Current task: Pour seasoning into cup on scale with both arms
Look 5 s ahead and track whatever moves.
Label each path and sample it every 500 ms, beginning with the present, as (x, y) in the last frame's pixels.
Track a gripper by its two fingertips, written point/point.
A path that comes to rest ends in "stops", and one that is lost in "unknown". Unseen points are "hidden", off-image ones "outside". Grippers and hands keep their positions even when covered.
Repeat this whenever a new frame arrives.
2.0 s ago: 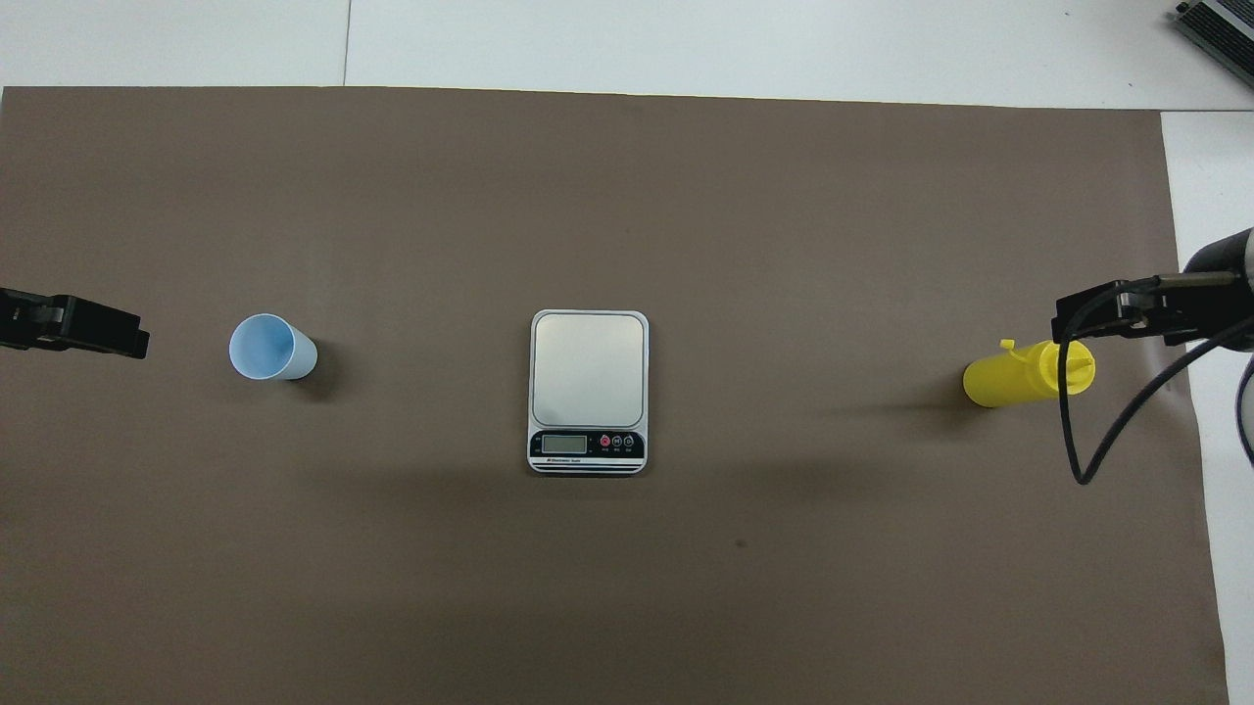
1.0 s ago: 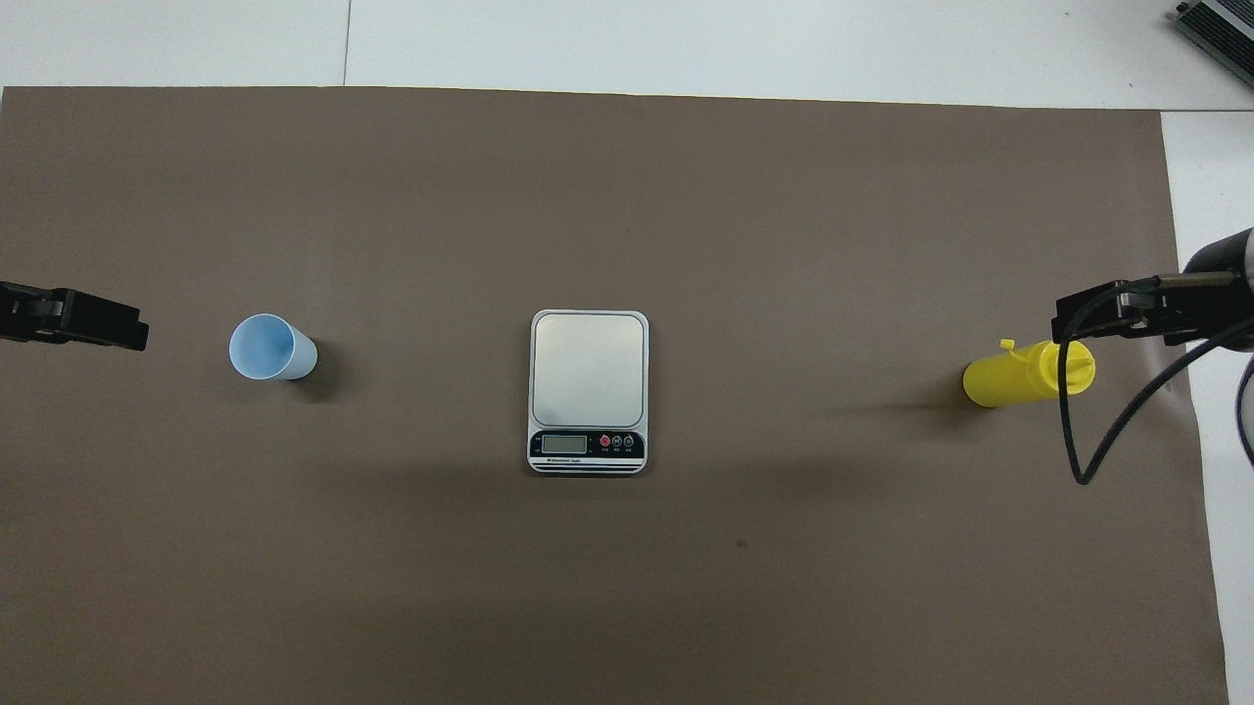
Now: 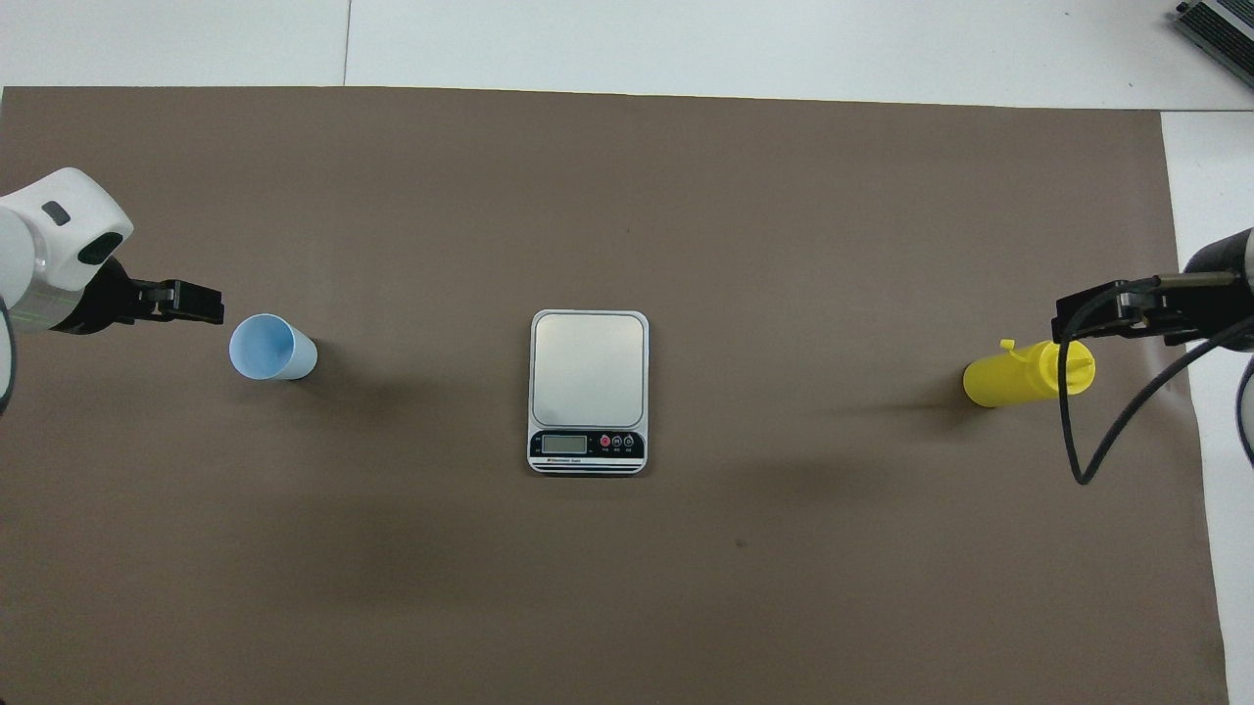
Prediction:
light blue cup: (272, 349) (272, 349) (272, 349) (272, 345) (258, 318) (304, 279) (453, 286) (550, 318) (578, 337) stops
robot's left gripper: (211, 310)/(126, 311) (246, 325)/(170, 329) (260, 332)/(187, 338) (257, 341)/(217, 348) (228, 329)/(225, 329) (242, 273)/(239, 274) (435, 294)/(432, 295) (541, 336)/(538, 337) (549, 342)/(546, 342) (555, 345)/(552, 346) (569, 336)/(527, 345)

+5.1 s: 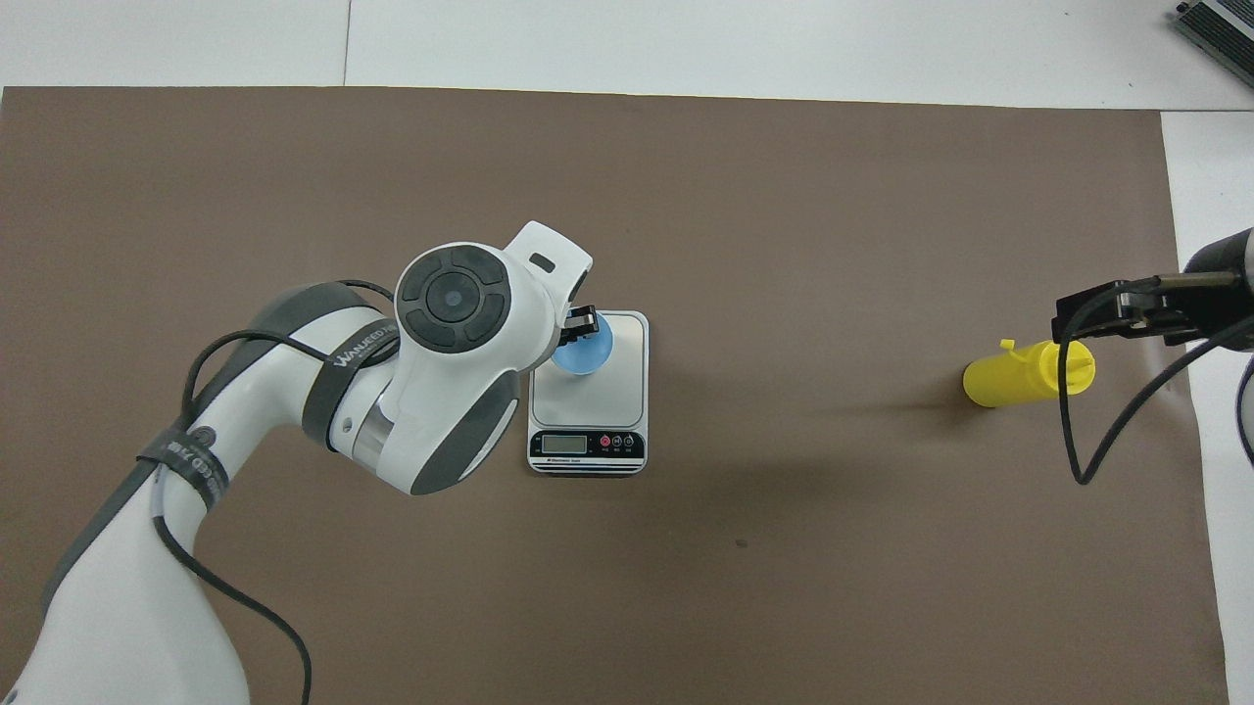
yellow squeeze bottle: (1027, 374) (1027, 374) (1027, 374) (1027, 374) (1027, 374) (1027, 374) (1027, 374) (1027, 374) (1027, 382) (1023, 334) (996, 284)
robot's left gripper: (564, 329)/(512, 341) (439, 298)/(352, 307) (273, 304)/(177, 302) (205, 313)/(97, 308) (162, 321)/(51, 312) (148, 319)/(37, 311) (156, 335)/(47, 328) (143, 324)/(32, 319) stops
robot's right gripper: (1164, 333)/(1058, 331) (1164, 333)/(1058, 331) (1186, 319)/(1079, 312) (1190, 324)/(1102, 278) (1172, 337)/(1109, 276) (1124, 360)/(1072, 301) (1071, 389)/(1030, 328) (1053, 410)/(1013, 347) (1034, 409)/(1006, 360) (1022, 364)/(1005, 317) (985, 312)/(979, 267)

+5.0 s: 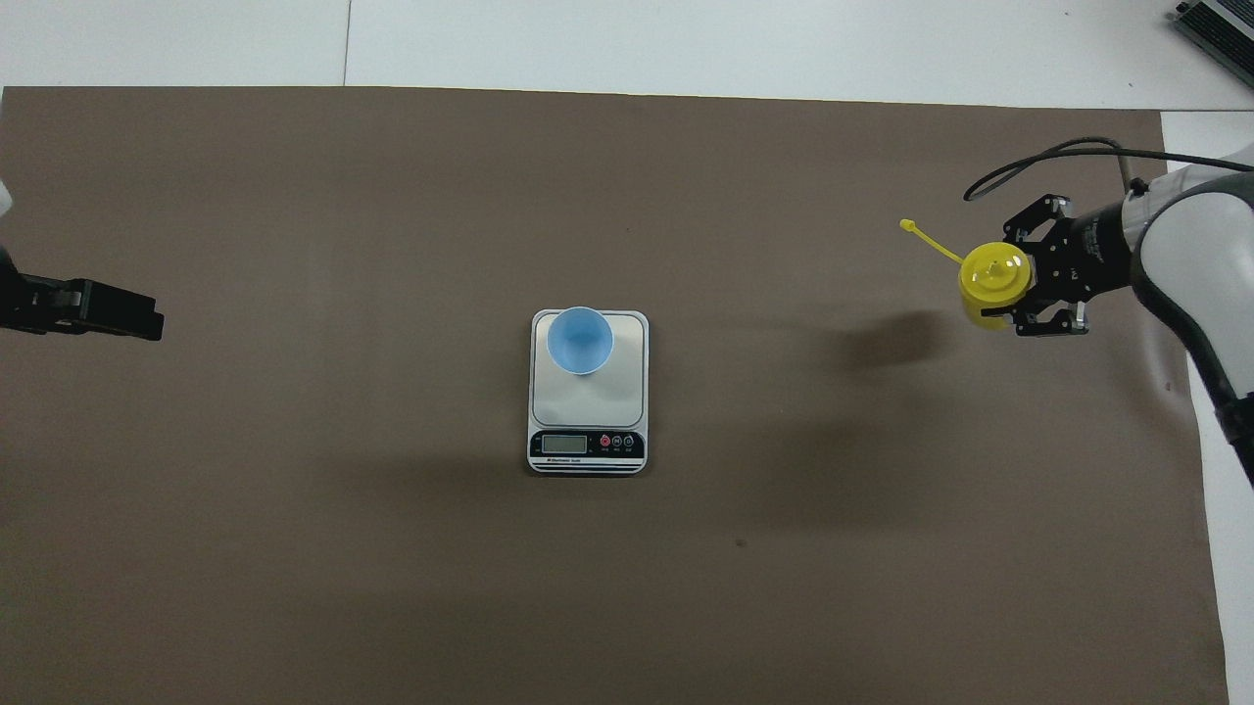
yellow squeeze bottle: (995, 282) (882, 274) (773, 269) (752, 256) (717, 254) (688, 255) (679, 261) (680, 257) (674, 249) (708, 237) (776, 245)
robot's right gripper: (982, 311)/(977, 266) (885, 289)/(885, 244) (777, 297)/(778, 249) (728, 285)/(721, 238) (696, 275)/(680, 231) (690, 279)/(664, 242) (683, 280)/(653, 247) (685, 269)/(653, 236) (680, 262)/(646, 231) (706, 260)/(679, 221) (772, 274)/(756, 229)

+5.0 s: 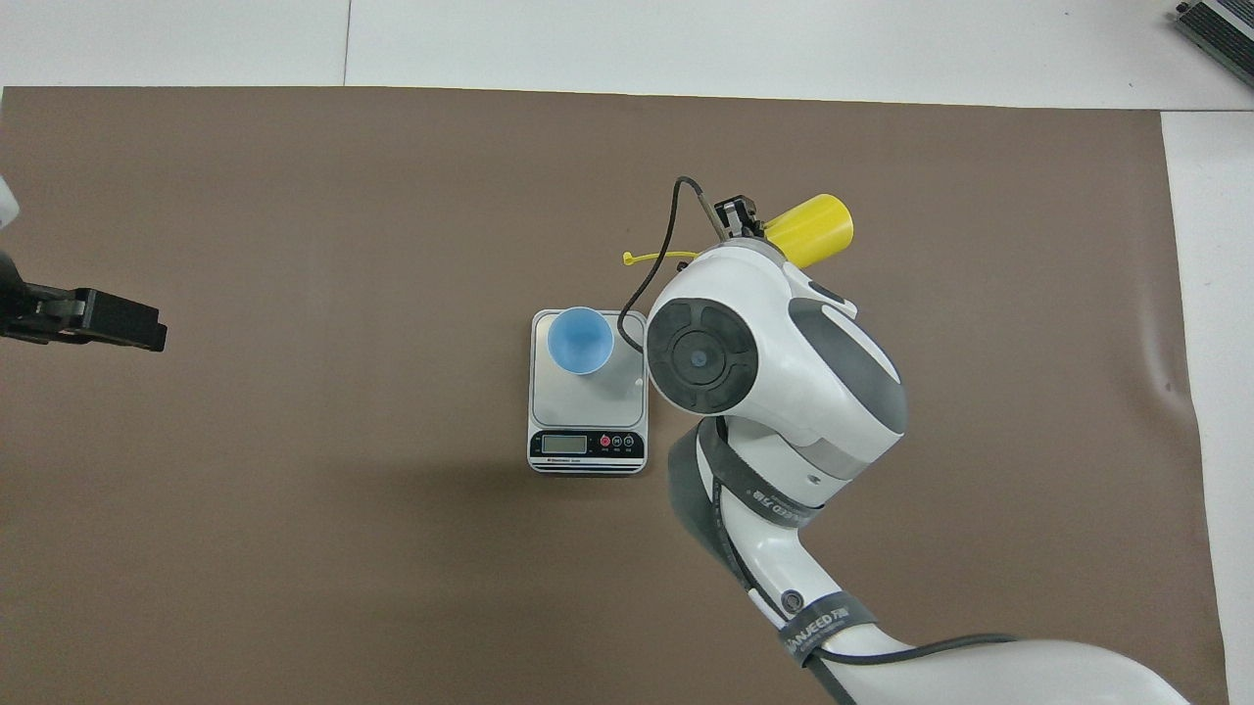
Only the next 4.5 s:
yellow squeeze bottle: (778, 245) (801, 282) (889, 319) (965, 358) (950, 387) (941, 384) stops
robot's right gripper: (773, 275)/(757, 230) (816, 309)/(801, 264) (898, 338)/(875, 298) (962, 381)/(936, 342) (953, 409)/(924, 372) (969, 421)/(919, 361) (1024, 376)/(965, 327) (1047, 337)/(961, 309) (1107, 320)/(1012, 301) (1128, 312)/(1030, 299)

